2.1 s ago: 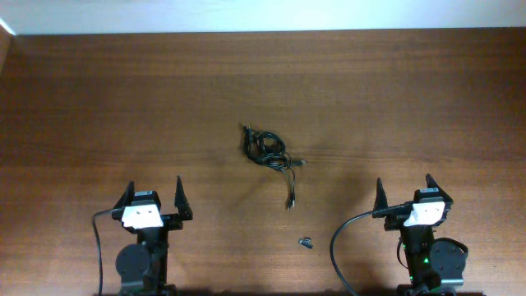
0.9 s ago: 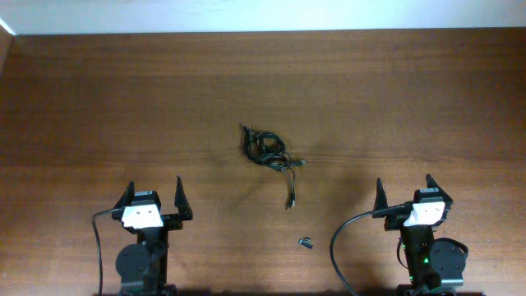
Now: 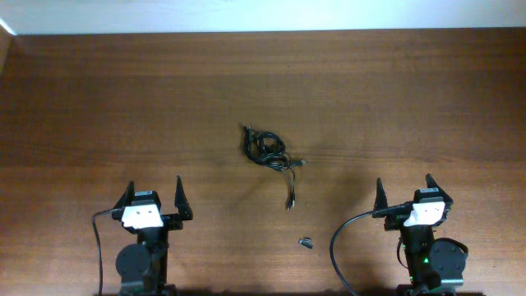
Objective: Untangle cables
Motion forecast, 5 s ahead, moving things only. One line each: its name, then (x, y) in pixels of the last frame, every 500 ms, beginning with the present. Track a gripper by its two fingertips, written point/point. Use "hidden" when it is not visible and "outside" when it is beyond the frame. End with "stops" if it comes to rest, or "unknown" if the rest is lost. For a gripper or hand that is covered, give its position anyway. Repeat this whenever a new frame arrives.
robot's left gripper: (134, 183)/(178, 178) (135, 183)/(179, 178) (141, 180)/(186, 181) (173, 123)/(212, 133) (226, 124)/(262, 137) (217, 136)/(255, 129) (224, 147)/(260, 138) (234, 154)/(269, 147) (240, 158)/(265, 151) (253, 153)/(254, 153) (254, 141)/(254, 141)

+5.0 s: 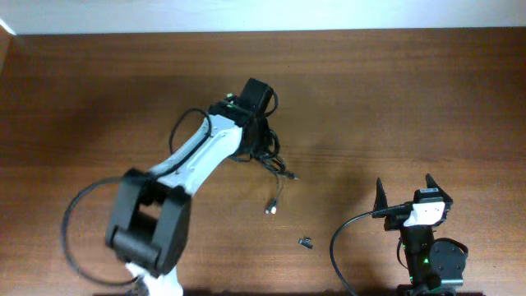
tangled black cables: (270, 155) (270, 121) (287, 139) (292, 132) (268, 150) (275, 150) (282, 151) (289, 151) stops
robot's left gripper: (254, 144)/(254, 143) (249, 108)/(250, 108) (278, 123)/(278, 123) (281, 115)/(281, 115) (256, 127)/(256, 127) (210, 163)/(227, 123) (224, 159)/(246, 130) (254, 165)/(275, 143) (242, 165)/(268, 140) (239, 168)/(269, 148) (246, 170)/(276, 150)
robot's right gripper: (380, 180)/(425, 176) (380, 179)/(426, 176) (368, 181)/(407, 166) (352, 147)/(380, 136) (325, 125)/(326, 136) (303, 147)/(318, 144) (308, 141)/(331, 139) stops

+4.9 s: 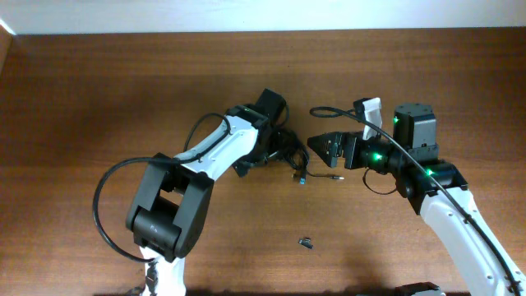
tangled black cables: (288, 150) (286, 153) (286, 154) (294, 156) (301, 158) (308, 158) (313, 154) (308, 149) (301, 141) stops
robot's left gripper: (246, 168)/(277, 149) (254, 163)/(266, 155) (260, 157)/(261, 156) (255, 131)/(255, 131) (279, 123)/(279, 124) (300, 136)/(300, 136) (304, 130)/(304, 130) (294, 122)/(294, 122) (275, 119)/(275, 119) (271, 120)/(271, 120) (291, 127)/(291, 127)
robot's right gripper: (310, 141)/(334, 140) (310, 141)/(334, 140) (310, 141)/(334, 140) (310, 141)/(334, 139) (312, 143)/(333, 137) (329, 141)/(332, 140) (327, 143)/(335, 141) (326, 140)/(326, 140) (318, 141)/(318, 141) (315, 145)/(328, 139) (312, 149)/(339, 138)

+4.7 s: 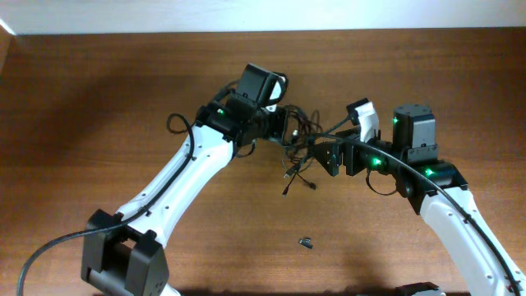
tangled black cables: (301, 141) (302, 147) (307, 152) (312, 156) (317, 159) (314, 159) (310, 157) (305, 147) (289, 146) (288, 125) (287, 104)
robot's left gripper: (277, 120)/(277, 121) (287, 125)/(287, 125) (293, 129)/(293, 129) (293, 132)/(293, 132) (308, 140)/(308, 140) (295, 137)/(295, 137) (300, 141)/(300, 141) (297, 124)/(297, 124) (288, 128)/(288, 128) (284, 113)/(284, 113) (262, 98)/(262, 98)
robot's right gripper: (310, 148)/(335, 136) (315, 149)/(344, 139) (327, 146)/(361, 143) (328, 146)/(362, 142) (331, 145)/(366, 143) (345, 142)/(381, 151) (341, 140)/(376, 149) (327, 134)/(359, 138) (314, 129)/(340, 131) (328, 134)/(360, 140) (324, 154)/(352, 140)

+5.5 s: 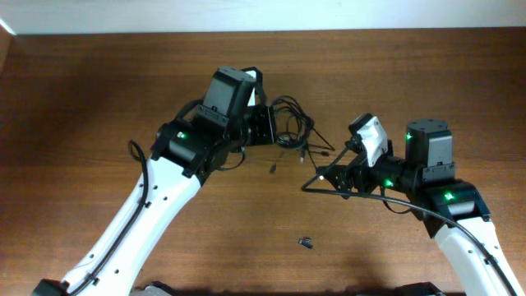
tangled black cables: (293, 128) (287, 132) (294, 141) (301, 150) (305, 158) (306, 166) (306, 173) (315, 172) (328, 165) (337, 139) (337, 127)
robot's left gripper: (270, 121)/(270, 121) (267, 125)/(267, 125) (267, 121)/(267, 121) (289, 134)/(289, 134) (289, 134)/(289, 134) (290, 136)/(290, 136) (303, 158)/(303, 158) (297, 137)/(304, 170) (278, 124)/(301, 165) (286, 146)/(326, 143) (286, 150)/(318, 119)
robot's right gripper: (320, 168)/(345, 145) (336, 153)/(336, 153) (333, 151)/(368, 140) (335, 145)/(371, 139) (314, 159)/(338, 135) (309, 177)/(323, 142) (316, 160)/(319, 154) (316, 155)/(316, 155) (342, 143)/(342, 143) (347, 124)/(347, 124) (353, 105)/(353, 105)

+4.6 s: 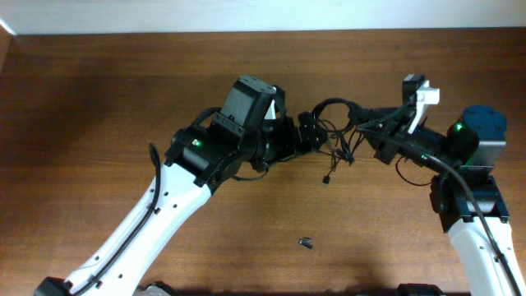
tangled black cables: (339, 131) (337, 126) (337, 129) (336, 130) (337, 129) (336, 127) (328, 126) (314, 135) (304, 143) (310, 145) (316, 147)
robot's left gripper: (287, 152)/(325, 137) (290, 149)/(321, 118) (303, 154)/(333, 122) (302, 142)/(323, 116) (313, 128)/(326, 112) (323, 116)/(323, 116) (306, 101)/(306, 101) (295, 119)/(295, 119) (299, 127)/(299, 127) (304, 129)/(304, 129) (292, 140)/(292, 140)
robot's right gripper: (352, 112)/(352, 112) (353, 105)/(353, 105) (351, 108)/(352, 108) (350, 111)/(350, 111) (348, 112)/(348, 112) (347, 114)/(348, 114) (347, 113)/(347, 113) (336, 130)/(348, 125) (333, 147)/(340, 129) (337, 136)/(337, 136) (338, 122)/(338, 122)

